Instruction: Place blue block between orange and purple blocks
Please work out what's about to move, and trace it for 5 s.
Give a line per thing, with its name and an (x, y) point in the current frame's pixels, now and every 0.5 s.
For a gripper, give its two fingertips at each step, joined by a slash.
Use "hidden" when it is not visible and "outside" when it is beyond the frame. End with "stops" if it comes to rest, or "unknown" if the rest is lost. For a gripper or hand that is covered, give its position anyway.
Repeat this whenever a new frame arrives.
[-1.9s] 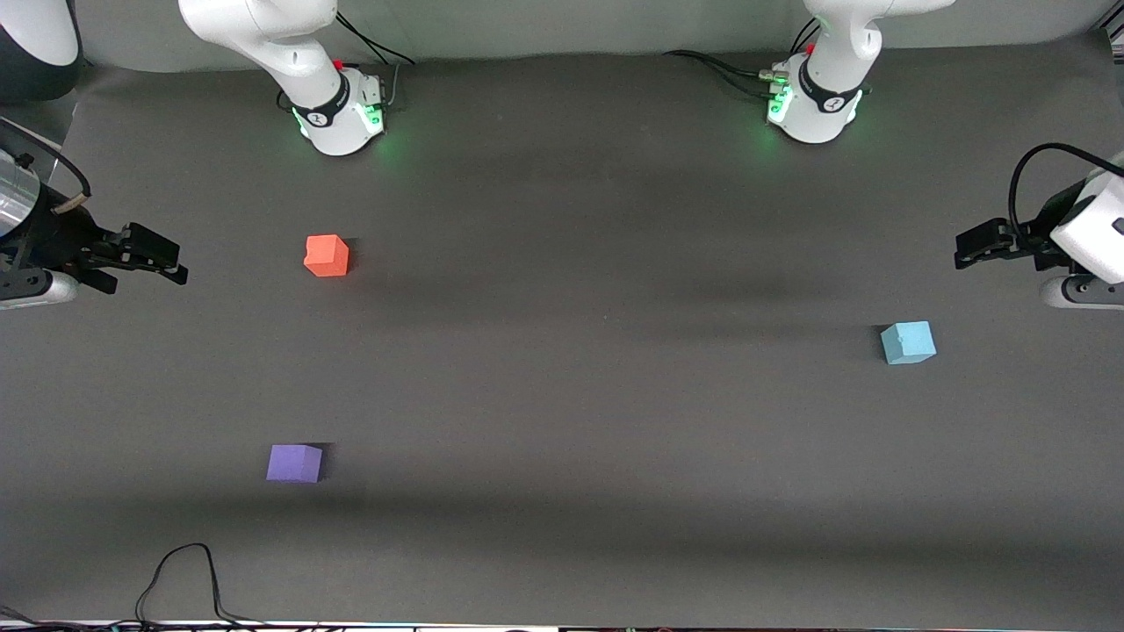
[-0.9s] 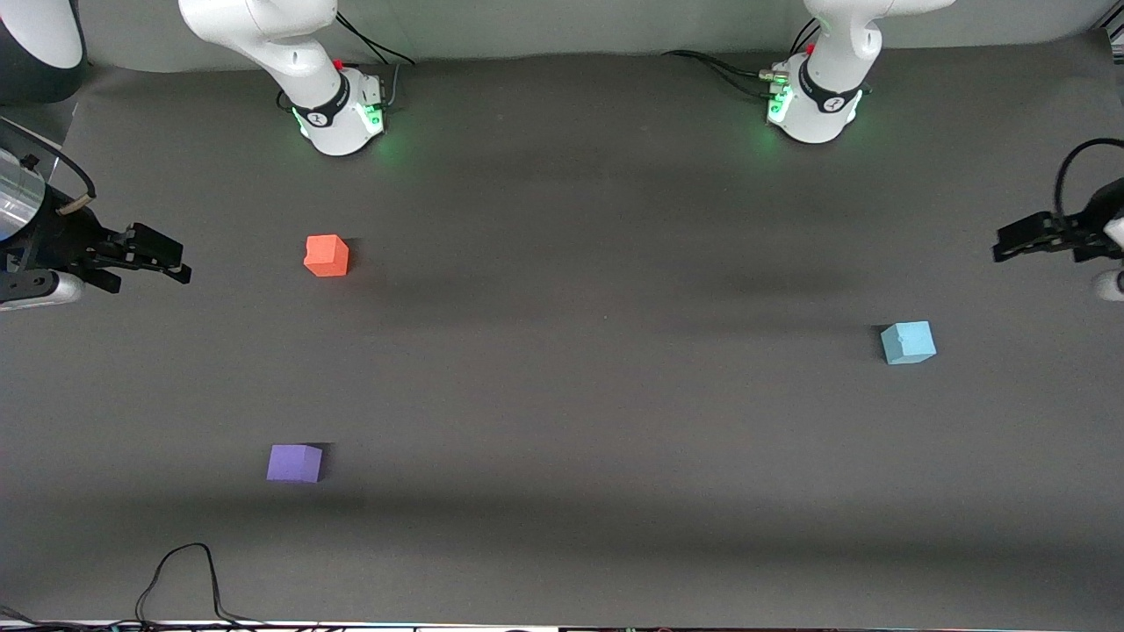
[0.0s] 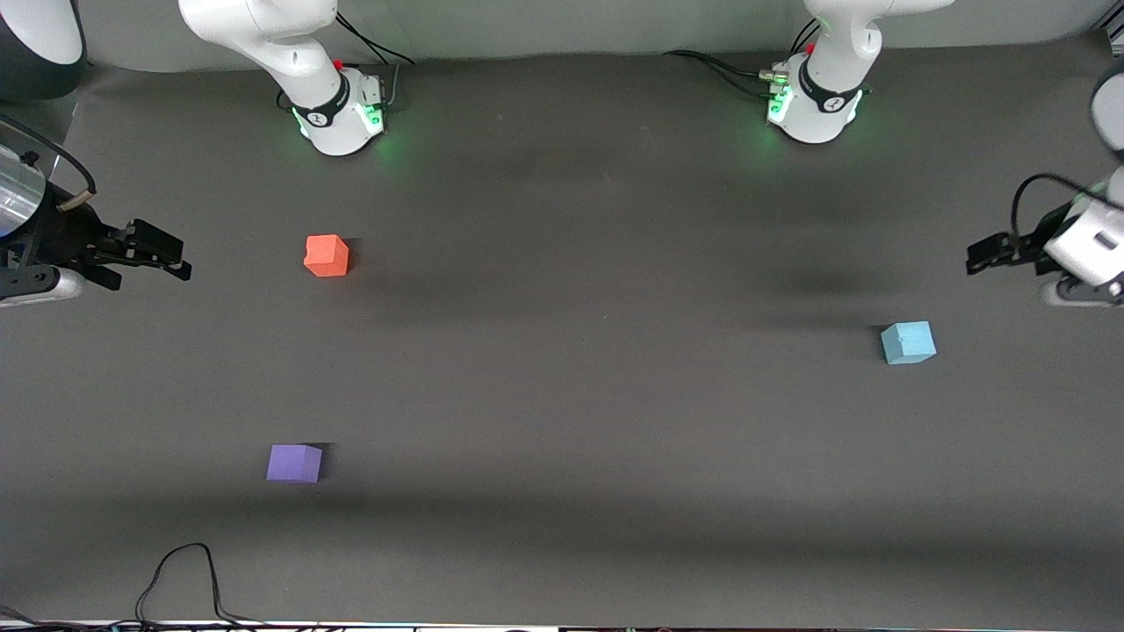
light blue block: (908, 342) (908, 342) (908, 342) (908, 343) (910, 346) (956, 341) hidden (546, 298) (538, 305) (530, 311) (530, 311)
robot's left gripper: (973, 269)/(1037, 269) (922, 321)/(977, 322) (901, 341)/(952, 343) (886, 344)/(935, 345) (897, 347)/(926, 348) (943, 342)/(977, 343) (784, 331)/(818, 327) (585, 319)/(616, 314) (514, 305)/(540, 302) (510, 313)/(546, 309) (528, 321)/(580, 311)

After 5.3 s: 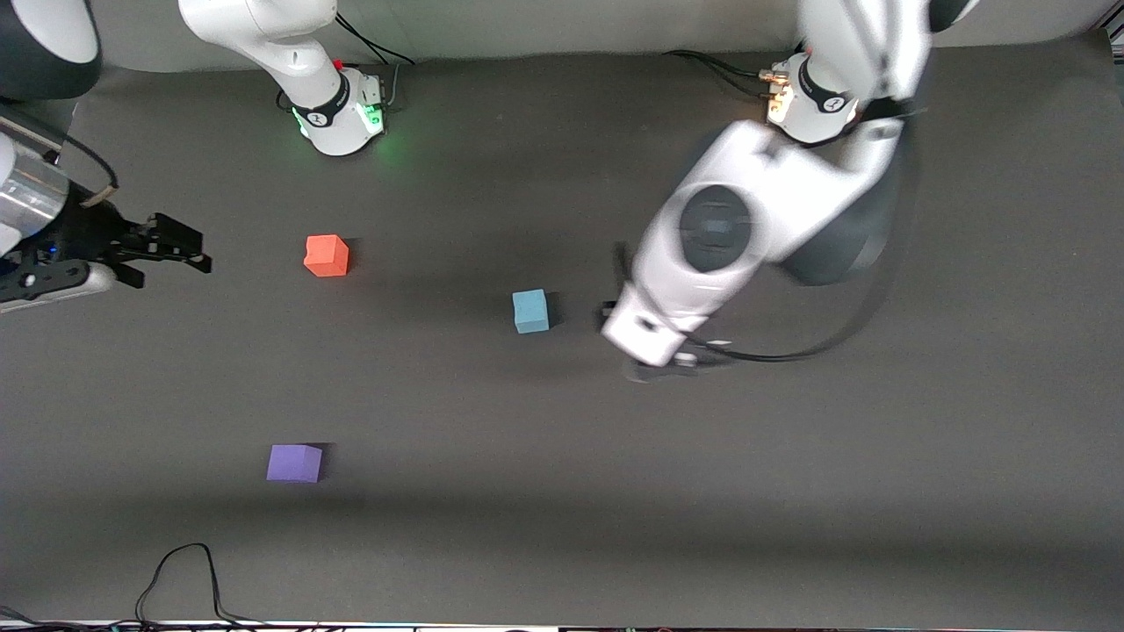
light blue block: (530, 311) (530, 311) (530, 311) (530, 311) (530, 311) (530, 311) (530, 311) (528, 310) (515, 288) (415, 286) (259, 284)
robot's left gripper: (622, 326)/(683, 315) (817, 303)/(884, 296) (921, 264)/(992, 260) (957, 264)/(1030, 261) stops
robot's right gripper: (148, 281)/(210, 267) (313, 247)/(376, 240) (445, 227)/(506, 219) (480, 271)/(533, 263) (496, 299)/(542, 292) (505, 312)/(549, 305) (508, 313)/(549, 309) (516, 318)/(542, 315) (502, 284)/(534, 282) (412, 281)/(448, 276) (183, 282)/(218, 274)

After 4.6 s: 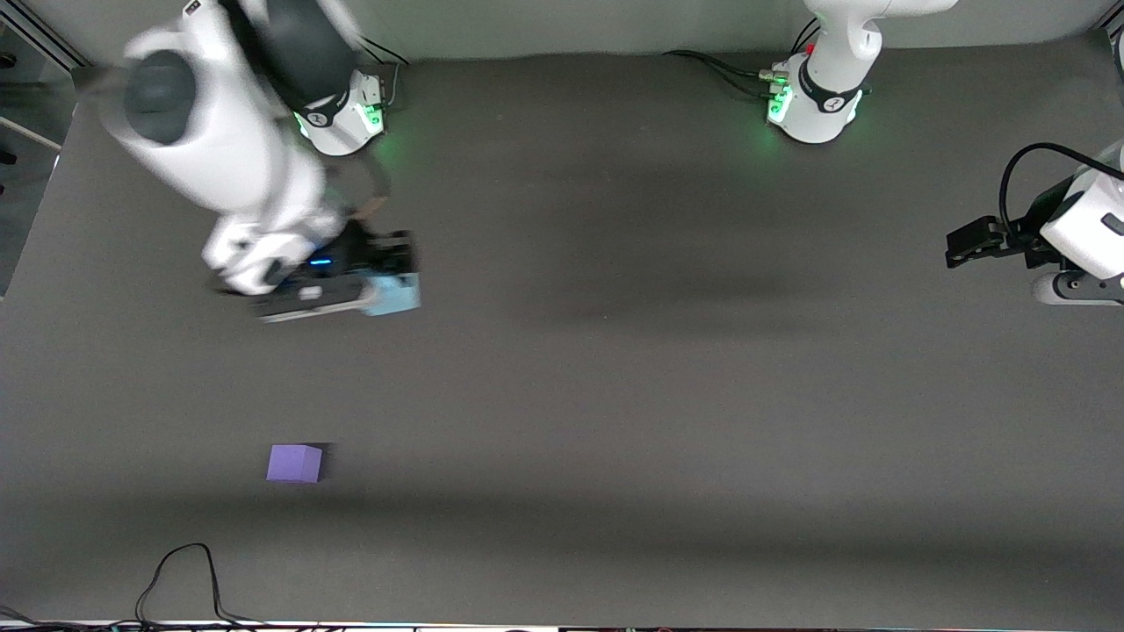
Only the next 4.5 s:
light blue block: (390, 288) (230, 283) (147, 289) (187, 321) (250, 359) (295, 368) (308, 359) stops
robot's right gripper: (372, 286)/(408, 280) (161, 282)/(195, 275) (127, 286)/(160, 279) (176, 320)/(207, 313) (236, 372)/(264, 367) (297, 367)/(322, 363) (301, 356)/(329, 353) (282, 351)/(324, 345) (228, 316)/(282, 304) (192, 272)/(253, 257)

